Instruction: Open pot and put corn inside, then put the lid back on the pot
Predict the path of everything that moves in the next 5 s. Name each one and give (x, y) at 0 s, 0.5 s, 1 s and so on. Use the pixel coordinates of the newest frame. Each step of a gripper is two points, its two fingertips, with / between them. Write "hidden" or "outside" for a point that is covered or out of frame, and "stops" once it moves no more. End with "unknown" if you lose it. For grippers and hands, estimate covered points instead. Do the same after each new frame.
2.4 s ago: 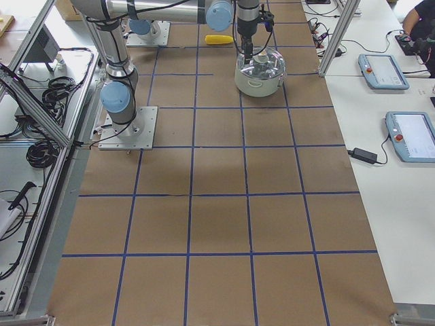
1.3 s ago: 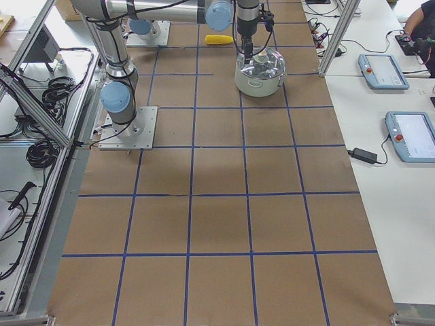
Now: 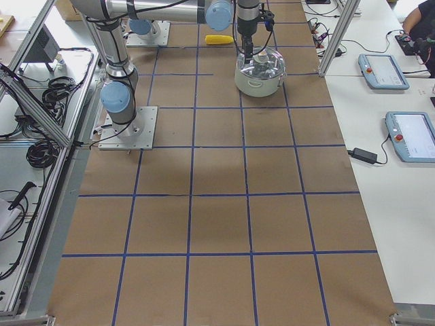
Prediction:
robot's left gripper: outside outside outside outside outside outside outside outside outside outside outside/(230, 7)
robot's right gripper: (245, 50)/(248, 63) (247, 45)/(251, 58) (250, 35)/(255, 47) (255, 40)/(260, 52) (260, 47)/(265, 59) (262, 50)/(267, 62) (262, 52)/(266, 62) (262, 55)/(265, 61) (262, 54)/(264, 60) (262, 50)/(265, 56) (262, 45)/(264, 51)

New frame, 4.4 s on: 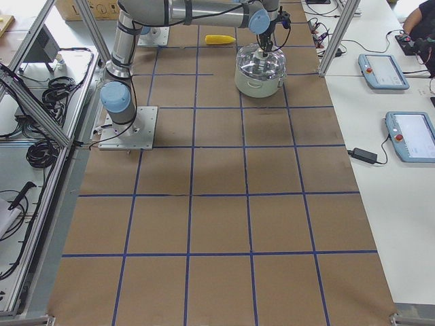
glass pot lid: (261, 59) (260, 55) (260, 50) (255, 52) (250, 56) (244, 59) (238, 65) (234, 70) (233, 72) stops
yellow corn cob: (220, 39) (220, 39) (220, 39) (220, 39) (220, 39) (220, 39) (220, 39) (227, 33) (243, 25) (257, 23) (263, 42)
robot's left gripper: outside outside/(230, 0) (230, 14)/(229, 22) (224, 27)/(223, 34) (222, 32)/(220, 39) (219, 36)/(218, 43) (219, 38)/(218, 42) (228, 32)/(228, 34) (241, 22)/(241, 24) (255, 25)/(257, 26) (261, 45)/(263, 46)
robot's right gripper: (262, 51)/(265, 57) (262, 46)/(264, 53) (262, 41)/(264, 47) (260, 37)/(262, 44) (256, 43)/(259, 51) (249, 49)/(252, 57) (243, 54)/(245, 62) (236, 60)/(238, 69) stops

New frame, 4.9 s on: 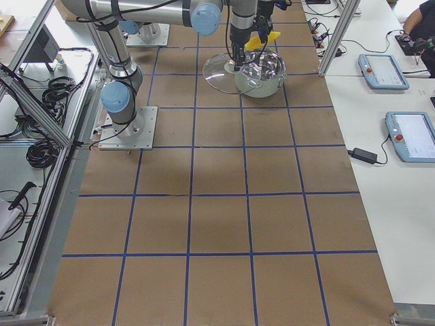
glass pot lid: (232, 73) (232, 73) (232, 73) (233, 71) (233, 70) (236, 66) (241, 60) (247, 55) (255, 55) (259, 55) (259, 57)
yellow corn cob: (262, 40) (264, 53) (264, 60) (262, 65) (259, 69) stops
robot's left gripper: (261, 42)/(263, 44) (262, 57)/(264, 59) (262, 61)/(263, 63) (261, 59)/(265, 64) (264, 41)/(270, 48) (262, 4)/(266, 10) outside outside outside stops
robot's right gripper: (235, 63)/(237, 71) (235, 63)/(237, 71) (235, 63)/(237, 71) (235, 63)/(237, 71) (236, 62)/(238, 70) (239, 55)/(240, 62) (245, 46)/(247, 54) (255, 42)/(257, 49) (259, 43)/(261, 49) (261, 47)/(263, 53) (261, 48)/(264, 55)

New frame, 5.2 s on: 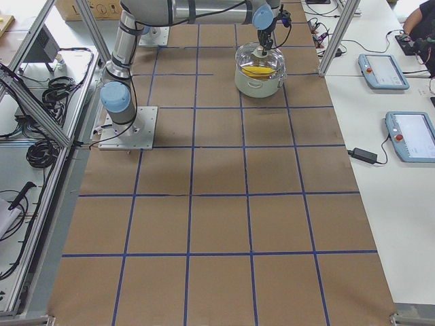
robot's right gripper: (261, 49)/(264, 55) (262, 51)/(265, 57) (262, 52)/(265, 58) (262, 52)/(265, 58) (262, 52)/(265, 58) (262, 52)/(265, 59) (263, 51)/(267, 59) (267, 43)/(272, 54) (267, 41)/(271, 54) (252, 47)/(255, 60) (245, 49)/(247, 63)

